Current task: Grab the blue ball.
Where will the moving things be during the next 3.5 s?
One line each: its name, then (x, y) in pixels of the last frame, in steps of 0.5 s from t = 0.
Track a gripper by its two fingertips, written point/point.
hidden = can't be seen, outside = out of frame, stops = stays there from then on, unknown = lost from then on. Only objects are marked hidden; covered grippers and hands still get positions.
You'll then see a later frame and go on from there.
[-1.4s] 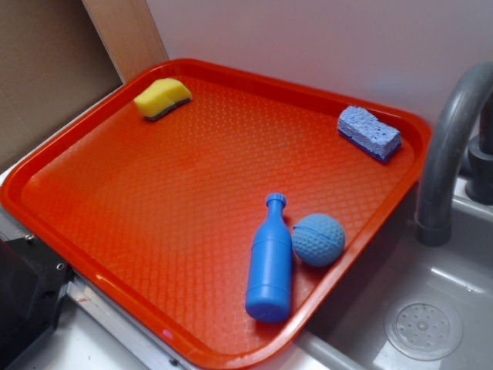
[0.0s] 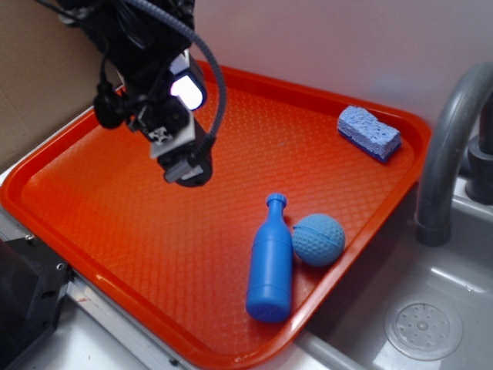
blue ball: (318, 240) (318, 240) (318, 240) (319, 239) (310, 238) (226, 136) (134, 57) (73, 7)
blue plastic bottle: (270, 265) (270, 265) (270, 265) (269, 266) (260, 272) (195, 282) (173, 290) (169, 293)
robot's right gripper: (209, 101)/(213, 156) (267, 149)/(271, 207) (315, 187)/(314, 246) (351, 226)/(350, 286) (335, 226)/(336, 269) (249, 112)/(263, 142) (135, 43)/(163, 58) outside

